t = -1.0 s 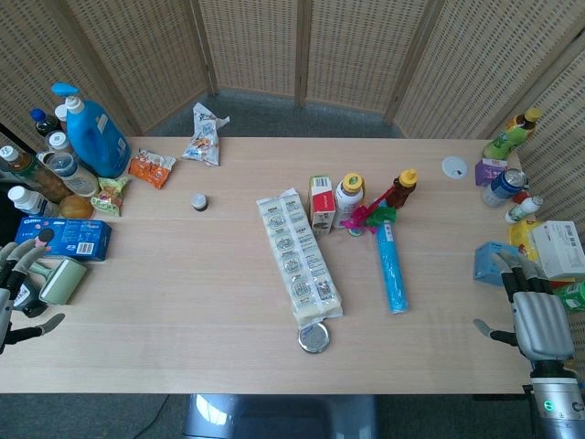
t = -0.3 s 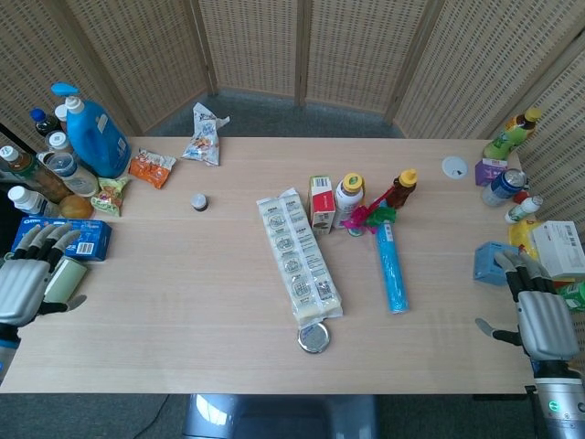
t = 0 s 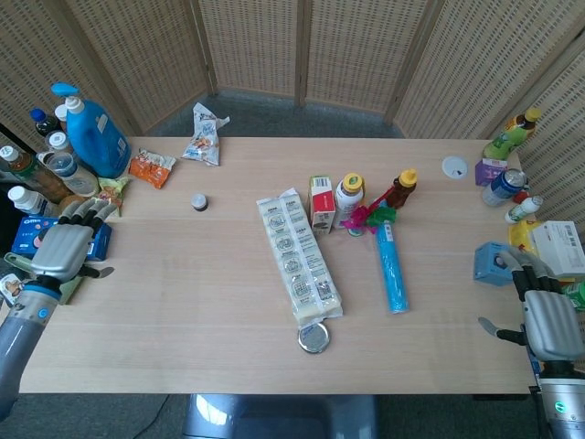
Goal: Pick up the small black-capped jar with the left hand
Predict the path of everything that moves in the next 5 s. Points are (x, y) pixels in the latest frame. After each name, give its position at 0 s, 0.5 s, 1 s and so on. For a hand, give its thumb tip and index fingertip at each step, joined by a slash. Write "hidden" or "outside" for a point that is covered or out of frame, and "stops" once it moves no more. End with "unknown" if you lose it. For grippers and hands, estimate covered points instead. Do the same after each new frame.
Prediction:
left robot hand: (113, 269)/(116, 205) (154, 247)/(160, 188) (173, 235)/(178, 180) (184, 235)/(190, 183) (188, 237)/(195, 186) (195, 241)/(203, 190) (198, 247)/(208, 196) (200, 243)/(208, 192) (206, 243)/(214, 193) (212, 249)/(220, 200) (207, 257)/(214, 207)
right robot hand: (479, 318)/(499, 252) (486, 315)/(510, 247) (491, 311)/(519, 245) (495, 310)/(524, 244) (496, 310)/(526, 244) (497, 309)/(528, 243) (496, 310)/(528, 243) (497, 310)/(528, 243) (499, 309)/(531, 243) stops

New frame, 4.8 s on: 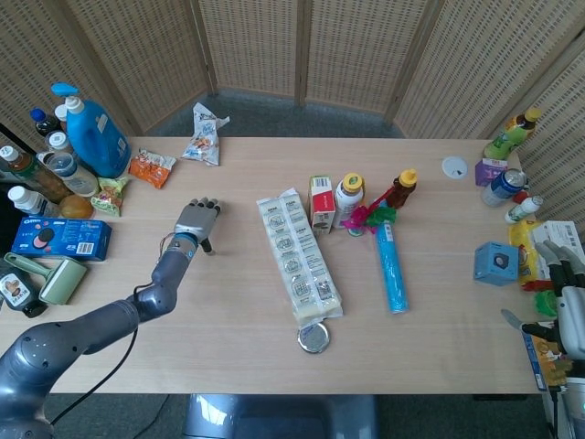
small black-capped jar: (206, 208) (197, 215) (192, 218) (189, 219) (190, 221) hidden hidden (179, 253) stops
left robot hand: (213, 253)/(220, 204) (200, 262)/(207, 211) (194, 260)/(201, 209) (188, 256)/(195, 205) (191, 260)/(196, 211) (193, 272)/(198, 230) (184, 266)/(191, 221) (170, 257)/(180, 207) (171, 264)/(183, 215) (174, 265)/(186, 224) (177, 265)/(185, 237)

